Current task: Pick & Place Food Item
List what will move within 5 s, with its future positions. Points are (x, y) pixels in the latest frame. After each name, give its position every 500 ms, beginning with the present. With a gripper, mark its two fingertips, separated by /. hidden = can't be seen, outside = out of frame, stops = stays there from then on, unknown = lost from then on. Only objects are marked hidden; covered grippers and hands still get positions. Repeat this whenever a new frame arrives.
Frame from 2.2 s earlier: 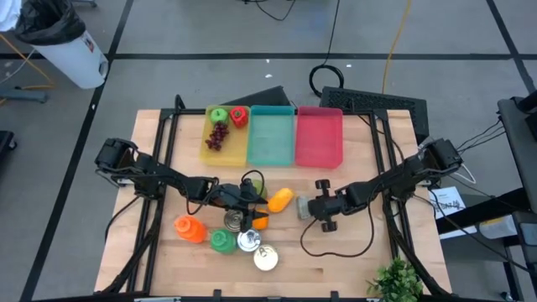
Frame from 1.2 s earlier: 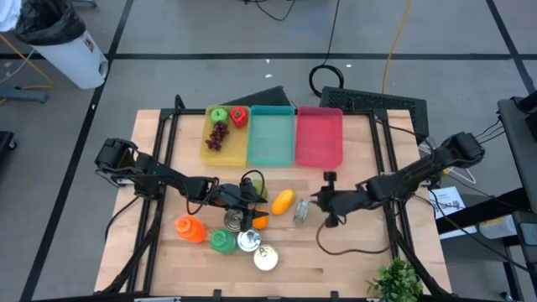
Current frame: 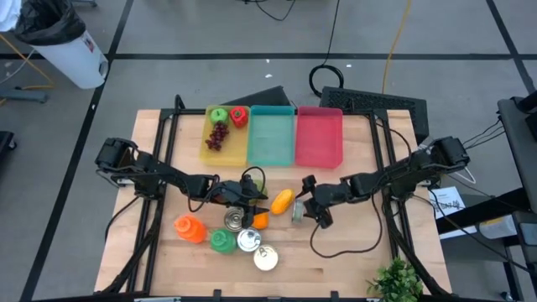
small green-labelled can: (298, 211) (294, 211) (294, 211) (294, 212) (294, 210) (300, 190) (306, 171) (312, 155) (313, 153) (313, 151) (314, 149)
robot's right gripper: (302, 215)/(295, 198) (297, 217)/(291, 200) (296, 216)/(289, 199) (295, 219)/(288, 204) (296, 212)/(294, 204) (309, 137)/(314, 131) (309, 148)/(314, 143) (306, 158)/(310, 153) (307, 159)/(312, 149) (308, 145)/(314, 135) (313, 139)/(321, 129)

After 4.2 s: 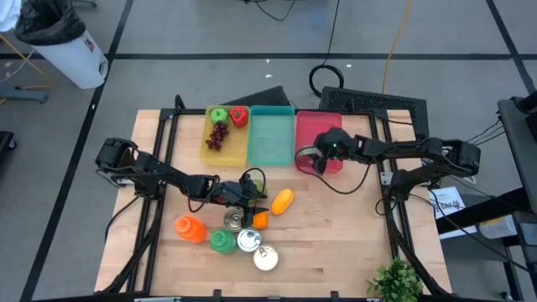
blue-labelled can: (234, 220) (234, 220) (234, 220) (234, 220) (234, 220) hidden hidden hidden (247, 216) (251, 214) (259, 207)
yellow mango: (282, 201) (282, 201) (282, 201) (282, 201) (282, 201) (282, 201) (283, 201) (286, 201) (289, 202) (291, 202) (299, 202)
orange fruit: (258, 219) (258, 219) (258, 219) (258, 219) (255, 222) (258, 220) (263, 217) (267, 214) (271, 211) (274, 213) (282, 220)
green bottle: (223, 241) (223, 241) (223, 241) (223, 241) (212, 243) (202, 245) stops
robot's left gripper: (267, 198)/(268, 210) (267, 198)/(268, 210) (267, 198)/(268, 210) (267, 201)/(268, 213) (251, 222)/(249, 232) (239, 224)/(238, 225) (240, 215)/(240, 215) (259, 203)/(259, 203) (257, 188)/(257, 189) (239, 223)/(239, 223) (254, 200)/(254, 201)
robot's right gripper: (307, 154)/(313, 143) (312, 140)/(319, 130) (306, 149)/(312, 138) (300, 208)/(298, 195) stops

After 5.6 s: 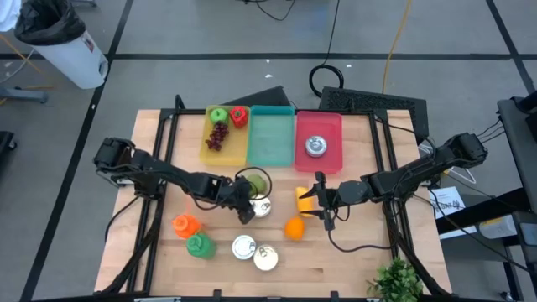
blue-labelled can: (260, 206) (258, 204) (250, 201) (242, 198) (242, 198) (242, 197) (243, 194) (241, 191) (241, 190) (260, 192) (270, 188)
robot's left gripper: (247, 199)/(253, 207) (236, 193)/(243, 200) (222, 192)/(226, 195) (214, 184)/(218, 188) (228, 195)/(233, 204) (227, 194)/(240, 203) (234, 194)/(247, 203) (231, 192)/(243, 204) (235, 193)/(240, 200) (260, 189)/(260, 199) (274, 182)/(271, 188)
robot's right gripper: (300, 211)/(298, 199) (300, 211)/(298, 199) (300, 211)/(298, 199) (300, 211)/(298, 199) (300, 211)/(298, 199) (300, 211)/(298, 199) (299, 208)/(298, 196) (299, 207)/(298, 195) (299, 207)/(298, 195) (298, 207)/(298, 195) (286, 195)/(287, 186)

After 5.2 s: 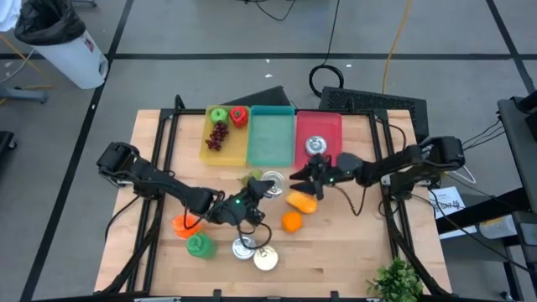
blue-labelled can: (272, 185) (275, 186) (277, 183) (278, 186) (280, 187) (280, 189) (279, 192) (278, 183) (292, 157) (309, 144) (316, 144)
robot's left gripper: (274, 182)/(272, 187) (278, 184)/(275, 189) (279, 181)/(276, 184) (280, 182)/(276, 185) (282, 184)/(279, 187) (281, 183)/(277, 185) (281, 189)/(278, 200) (276, 185)/(279, 204) (265, 168)/(270, 188) (249, 152)/(256, 170) (250, 151)/(257, 168)
robot's right gripper: (290, 186)/(288, 178) (288, 184)/(283, 178) (285, 186)/(281, 180) (281, 185)/(279, 181) (284, 192)/(279, 185) (285, 196)/(281, 191) (286, 191)/(281, 187) (286, 188)/(281, 183) (292, 159)/(291, 155) (316, 143)/(320, 141) (316, 146)/(320, 144)

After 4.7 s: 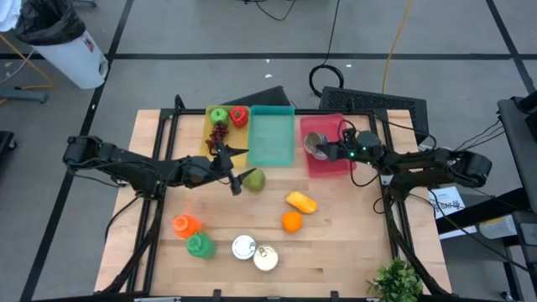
blue-labelled can: (315, 143) (316, 145) (320, 146) (324, 148) (324, 146) (321, 145) (321, 148) (322, 147) (322, 142) (321, 139) (326, 133)
robot's right gripper: (316, 145)/(320, 143) (315, 146)/(320, 142) (315, 144)/(321, 137) (322, 143)/(333, 133) (327, 144)/(337, 134) (324, 145)/(333, 135) (320, 149)/(325, 145) (321, 151)/(327, 145) (323, 147)/(334, 138) (319, 139)/(329, 131) (323, 138)/(334, 129)

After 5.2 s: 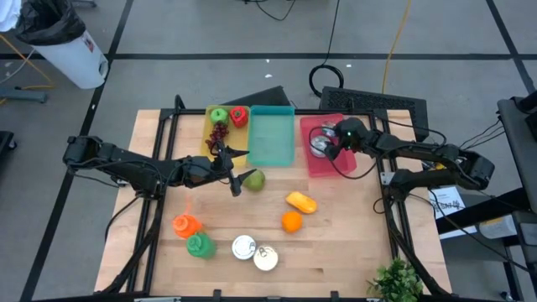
yellow mango: (301, 201) (301, 201) (301, 201) (299, 199) (296, 195) (294, 192) (294, 191) (294, 193) (294, 194) (266, 160) (227, 128)
robot's left gripper: (250, 153)/(257, 170) (250, 153)/(257, 170) (250, 153)/(257, 169) (250, 153)/(257, 169) (250, 153)/(257, 170) (253, 152)/(259, 169) (278, 172)/(278, 190) (294, 185)/(291, 204) (293, 189)/(291, 201) (276, 160)/(279, 173) (224, 128)/(234, 133)
robot's right gripper: (325, 141)/(336, 132) (326, 140)/(337, 131) (301, 177)/(303, 164) (302, 207)/(305, 191) (302, 209)/(305, 194) (298, 195)/(300, 185) (298, 197)/(298, 187) (298, 203)/(298, 192) (299, 204)/(298, 193) (302, 205)/(301, 188) (309, 201)/(309, 185)

